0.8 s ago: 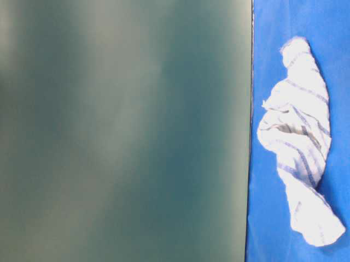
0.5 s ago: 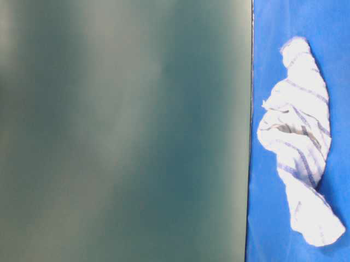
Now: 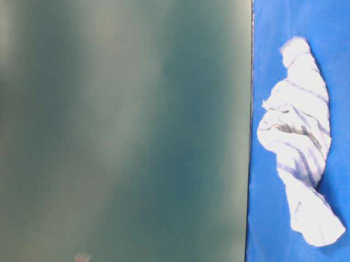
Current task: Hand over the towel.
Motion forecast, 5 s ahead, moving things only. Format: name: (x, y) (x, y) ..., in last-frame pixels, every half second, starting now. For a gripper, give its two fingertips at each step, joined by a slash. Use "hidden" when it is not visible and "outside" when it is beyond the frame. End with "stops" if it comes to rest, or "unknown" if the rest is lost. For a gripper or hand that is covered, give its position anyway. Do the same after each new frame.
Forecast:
white towel with blue stripes: (302, 141) (301, 140) (300, 140) (277, 146) (218, 162) (159, 178) (125, 195) (131, 211) (136, 228) (141, 234) (143, 213)
left gripper: (89, 256)/(79, 254) (180, 219)/(168, 218) (272, 183)/(257, 182) (292, 165)/(277, 165) (198, 178)/(187, 178) (103, 190)/(96, 192) (46, 198)/(41, 200) (45, 199)/(41, 201) (44, 201)/(40, 202) (44, 202)/(39, 203) (33, 218)/(40, 215)
right gripper: outside outside outside outside outside outside outside outside outside (107, 228)/(104, 204) (107, 206)/(102, 192)

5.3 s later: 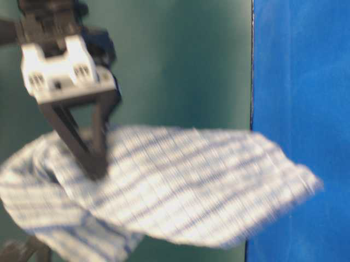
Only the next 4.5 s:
white towel with blue stripes: (143, 189) (104, 82) (208, 107) (313, 134) (318, 134) (319, 132) stops
left gripper: (16, 243)/(42, 234) outside outside (48, 259)/(50, 260) (53, 255)/(57, 259) (54, 255)/(57, 259) (56, 256)/(60, 259) (61, 256)/(65, 260) outside outside
right gripper: (98, 179)/(95, 167) (52, 69)/(51, 59) (189, 97)/(183, 91) (326, 127)/(317, 124) (341, 129)/(331, 127) (236, 118)/(227, 112) (130, 93)/(121, 84) (69, 36)/(52, 24) (73, 28)/(57, 16) outside

